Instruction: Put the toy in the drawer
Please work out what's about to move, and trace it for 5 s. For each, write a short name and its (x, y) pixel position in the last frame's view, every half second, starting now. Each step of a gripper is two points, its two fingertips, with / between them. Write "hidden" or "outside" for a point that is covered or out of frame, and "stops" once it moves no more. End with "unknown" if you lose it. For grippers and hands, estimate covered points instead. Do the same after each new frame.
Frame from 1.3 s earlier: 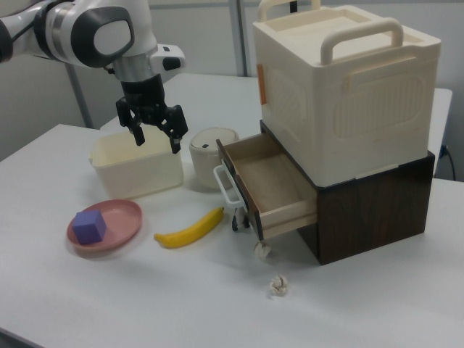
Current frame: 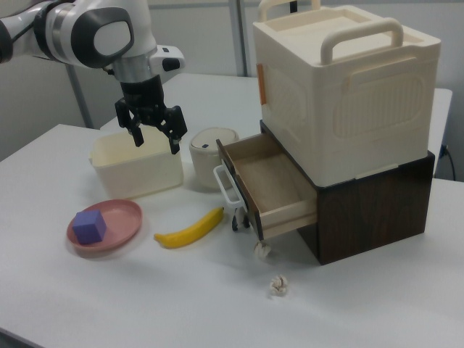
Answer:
yellow banana: (191, 232) (191, 232) (191, 232) (191, 232) (191, 232) (191, 232) (191, 232) (191, 232) (191, 232) (196, 234) (205, 237)
gripper: (176, 152)/(143, 146) (178, 158)/(146, 152) (172, 172)/(140, 166) (178, 180)/(148, 174) (199, 192)/(170, 183) (214, 206)/(186, 200) (224, 216)/(196, 208) (230, 224)/(204, 214) (235, 222)/(210, 211) (238, 224)/(213, 213) (242, 222)/(220, 212)

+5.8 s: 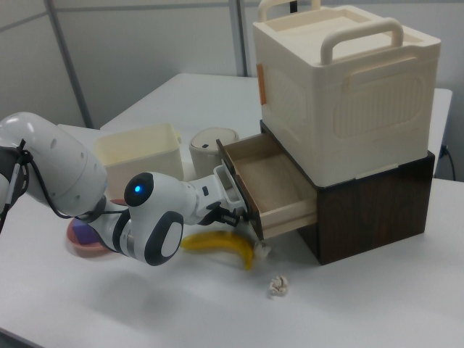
black and white toy animal: (241, 218) (242, 217) (242, 215) (243, 212) (243, 211) (235, 209) (221, 206) (207, 198) (194, 182) (181, 166) (184, 134)
gripper: (238, 220)/(233, 218) (244, 220)/(225, 214) (248, 217)/(228, 211) (256, 212)/(237, 206) (255, 206)/(240, 201) (251, 205)/(242, 202) (237, 204)/(228, 202) (214, 203)/(204, 201) (201, 197)/(192, 195) (192, 164)/(183, 161) (194, 125)/(184, 121)

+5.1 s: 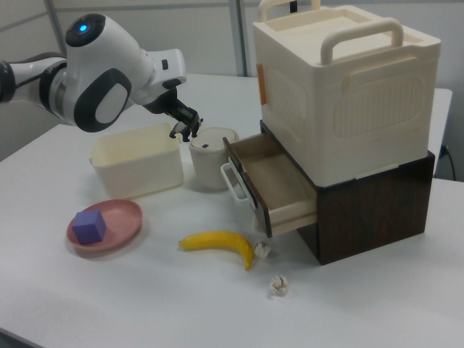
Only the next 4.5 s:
black and white toy animal: (185, 130) (221, 131) (240, 136) (258, 156) (286, 185) stops
gripper: (195, 126)/(186, 121) (232, 128)/(223, 122) (253, 134)/(245, 127) (257, 145)/(244, 136) (253, 146)/(235, 134) (210, 142)/(188, 129) (176, 150)/(147, 138) (174, 155)/(144, 147) (175, 155)/(145, 147) (179, 156)/(149, 148)

